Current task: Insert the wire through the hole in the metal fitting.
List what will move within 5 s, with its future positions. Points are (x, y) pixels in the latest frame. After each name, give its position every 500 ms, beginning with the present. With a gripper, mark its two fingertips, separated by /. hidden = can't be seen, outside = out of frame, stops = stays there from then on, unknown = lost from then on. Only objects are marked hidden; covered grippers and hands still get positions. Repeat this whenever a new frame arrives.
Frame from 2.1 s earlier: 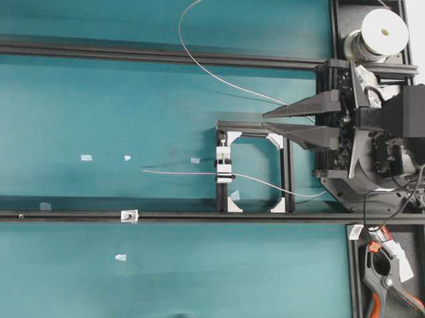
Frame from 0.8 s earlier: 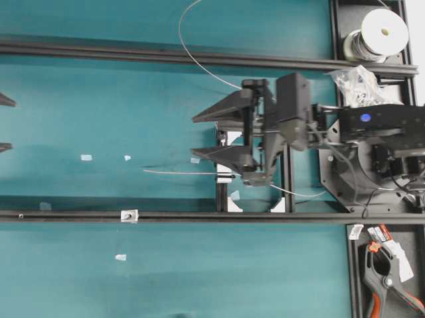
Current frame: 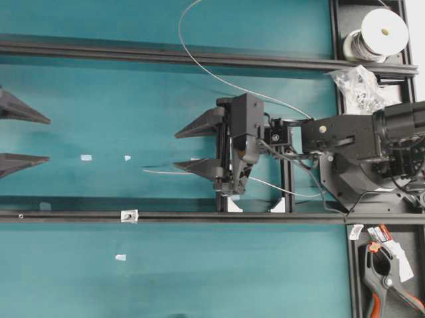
robot's left gripper: (51, 122)/(50, 161) (65, 124)/(64, 162) (63, 124)/(63, 162) (63, 124)/(62, 162) (63, 124)/(62, 162) (63, 123)/(62, 161) (61, 122)/(61, 160) (61, 119)/(61, 157) (58, 113)/(59, 151) (58, 113)/(59, 151) (38, 102)/(38, 142)
robot's right gripper: (178, 168)/(182, 134) (178, 179)/(182, 147) (179, 184)/(183, 153) (175, 184)/(180, 157) (180, 174)/(180, 169) (180, 173)/(180, 172) (174, 172)/(175, 170) (177, 168)/(177, 167) (183, 156)/(183, 155) (187, 147)/(188, 146) (197, 157)/(198, 156)

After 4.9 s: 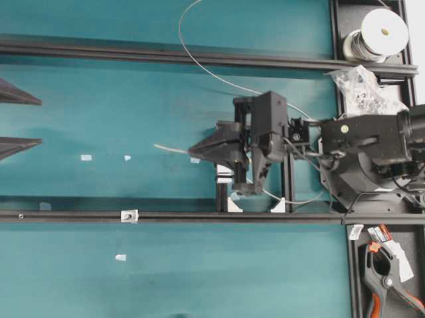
thin grey wire: (254, 110) (254, 116) (255, 119) (255, 121) (254, 124) (253, 124) (252, 125) (251, 127) stops
robot's left gripper: (45, 104)/(46, 144) (28, 101)/(28, 141) (23, 118)/(20, 154) (43, 130)/(40, 164) (46, 137)/(42, 171) (47, 137)/(42, 171) (47, 138)/(43, 172) (61, 157)/(55, 190) (74, 178)/(66, 211) (83, 183)/(76, 216) (83, 184)/(76, 216)
robot's right gripper: (195, 152)/(195, 151) (200, 177)/(200, 176) (202, 192)/(202, 191) (201, 208)/(201, 206) (198, 218)/(198, 217) (197, 219)/(197, 218) (193, 223)/(194, 221) (191, 227)/(191, 226) (190, 227)/(190, 226) (190, 226)/(190, 224) (183, 223)/(183, 222)

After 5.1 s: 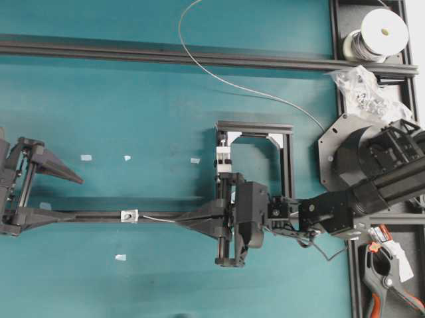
thin grey wire: (248, 126) (245, 126) (242, 126) (238, 126) (234, 126) (230, 126) stops
robot's left gripper: (83, 184)/(76, 216) (82, 184)/(75, 216) (82, 184)/(75, 216) (86, 185)/(79, 217) (96, 186)/(89, 218) (103, 187)/(97, 220) (112, 189)/(106, 221) (120, 191)/(115, 221) (119, 194)/(115, 218) (118, 205)/(117, 209) (116, 209)/(116, 209)
robot's right gripper: (182, 223)/(182, 221) (176, 221)/(176, 219) (171, 220)/(171, 219) (161, 219)/(161, 217) (152, 219)/(153, 218) (143, 219)/(144, 218) stops

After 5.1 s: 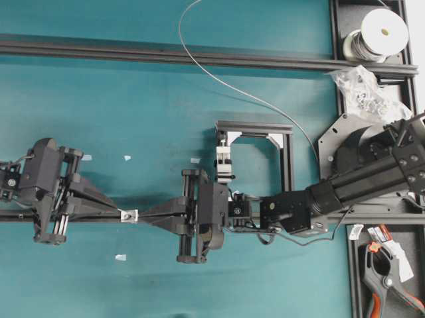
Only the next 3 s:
thin grey wire: (230, 126) (230, 127) (225, 127) (209, 127) (194, 128) stops
robot's left gripper: (116, 209)/(116, 209) (116, 210)/(116, 210) (106, 211)/(106, 211) (75, 211)/(75, 211) (45, 206)/(45, 206) (46, 206)/(45, 207) (51, 186)/(40, 228)
robot's right gripper: (143, 219)/(143, 218) (139, 238)/(144, 202) (145, 239)/(150, 196) stops

